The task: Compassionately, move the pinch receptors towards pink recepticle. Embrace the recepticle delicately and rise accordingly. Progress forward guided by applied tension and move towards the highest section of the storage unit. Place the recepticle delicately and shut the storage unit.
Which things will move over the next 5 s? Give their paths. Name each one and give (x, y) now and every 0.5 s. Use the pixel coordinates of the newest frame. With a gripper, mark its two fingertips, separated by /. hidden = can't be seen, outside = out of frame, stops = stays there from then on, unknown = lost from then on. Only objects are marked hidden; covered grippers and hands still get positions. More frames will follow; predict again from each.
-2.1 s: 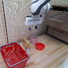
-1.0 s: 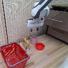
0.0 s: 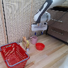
pink mug: (34, 40) (34, 40) (34, 40) (34, 40) (35, 40) (34, 38) (34, 36) (35, 30) (37, 23) (39, 16) (42, 9)
gripper: (42, 34)/(36, 34) (42, 37)/(36, 37) (42, 39)/(36, 39) (42, 41)/(36, 41) (40, 41)/(38, 41) (38, 40)/(38, 40) (37, 37)/(37, 38) (38, 32)/(38, 32) (40, 25)/(39, 25) (42, 17)/(42, 17) (45, 9)/(45, 9)

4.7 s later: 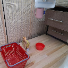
pink mug: (39, 13) (43, 6) (49, 1) (54, 0) (58, 0) (60, 2) hidden hidden hidden hidden hidden
gripper: (43, 14)/(43, 14) (47, 7)/(47, 7) (53, 2)/(53, 2) outside outside (66, 2)/(66, 2) (64, 7)/(63, 7) (66, 7)/(60, 7) (65, 4)/(58, 4) (65, 1)/(57, 2) outside/(57, 1)

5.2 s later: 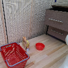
gripper: outside/(57, 1) outside/(57, 1) outside/(57, 1) outside/(55, 3) outside/(52, 7) (55, 3)/(50, 10) (52, 8)/(48, 16) (50, 17)/(48, 23) (54, 18)/(51, 24) (56, 17)/(53, 24) (57, 18)/(55, 22)

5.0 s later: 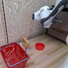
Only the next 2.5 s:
brown drawer with metal handle: (57, 19) (58, 18) (60, 18) (61, 17) (63, 17) (63, 17)
gripper: (57, 18)/(55, 22) (58, 19)/(57, 20) (61, 16)/(61, 17) (62, 16)/(62, 17) (66, 16)/(65, 16) (65, 15)/(64, 18)

